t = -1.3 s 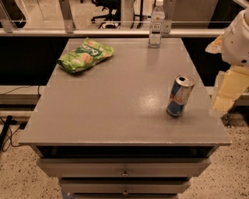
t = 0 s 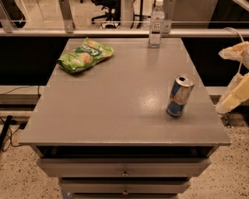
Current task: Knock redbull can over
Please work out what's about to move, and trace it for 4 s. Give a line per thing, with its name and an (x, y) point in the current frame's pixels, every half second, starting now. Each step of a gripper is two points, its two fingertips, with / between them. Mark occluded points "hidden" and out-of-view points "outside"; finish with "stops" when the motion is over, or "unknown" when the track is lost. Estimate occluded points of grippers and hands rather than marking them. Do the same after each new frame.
Red Bull can: (180, 96) (180, 96) (178, 95) (174, 93) (171, 91) (154, 85) (134, 80) stops
robot gripper: (220, 54)/(219, 110) (211, 59)/(212, 108) (199, 62)/(199, 106) (186, 64)/(185, 104) (172, 65)/(170, 103) (153, 59)/(147, 94) (134, 55)/(127, 89) (150, 50)/(144, 86) (177, 43)/(174, 84)

